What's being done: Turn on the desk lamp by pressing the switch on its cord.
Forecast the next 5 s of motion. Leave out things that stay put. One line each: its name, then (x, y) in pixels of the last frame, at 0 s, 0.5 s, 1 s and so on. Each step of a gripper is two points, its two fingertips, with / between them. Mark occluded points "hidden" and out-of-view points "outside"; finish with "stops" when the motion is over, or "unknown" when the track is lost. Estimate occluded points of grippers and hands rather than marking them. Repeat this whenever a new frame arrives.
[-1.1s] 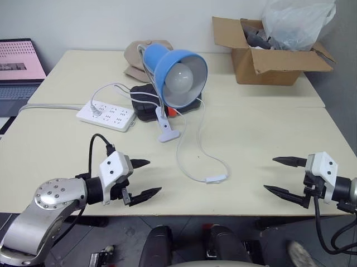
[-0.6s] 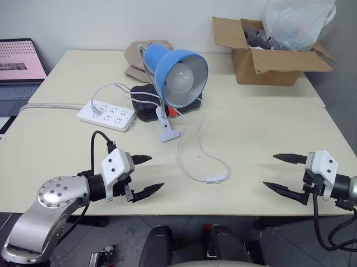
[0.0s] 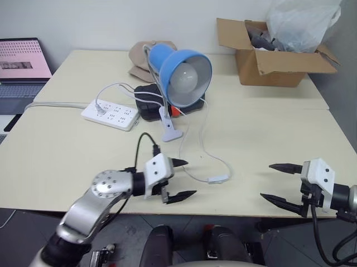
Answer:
white inline cord switch: (216, 179) (217, 179) (218, 178) (213, 173) (205, 167) (200, 164) (200, 164) (200, 162) stops
left gripper: (189, 163)/(197, 191) (205, 166)/(211, 189) (215, 169)/(218, 187) (210, 167)/(213, 180) (203, 163)/(206, 173) (197, 159)/(200, 170) (196, 159)/(198, 170) (197, 161)/(199, 166) stops
right gripper: (268, 166)/(259, 194) (271, 169)/(261, 198) (274, 171)/(262, 200) (266, 165)/(255, 194) (257, 157)/(247, 186) (251, 154)/(241, 182) (249, 156)/(240, 185) (245, 151)/(236, 180) (219, 147)/(214, 176) (200, 149)/(198, 177) (198, 152)/(198, 174)

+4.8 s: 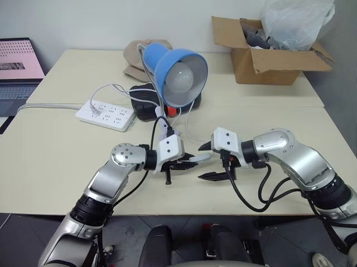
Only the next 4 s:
white inline cord switch: (200, 158) (201, 161) (201, 161) (201, 160) (201, 161) (201, 161) (201, 151) (208, 148) (207, 149)
left gripper: (197, 157)/(199, 164) (198, 159)/(199, 166) (198, 159)/(200, 166) (198, 159)/(200, 166) (198, 160)/(199, 167) (198, 160)/(200, 166) (199, 150)/(200, 156) (202, 142)/(206, 154) (170, 147)/(180, 167)
right gripper: (197, 150)/(197, 177) (199, 156)/(199, 169) (198, 156)/(199, 169) (201, 155)/(202, 169) (202, 157)/(202, 167) (201, 152)/(201, 168) (218, 142)/(216, 171) (243, 150)/(231, 175) (254, 149)/(242, 173)

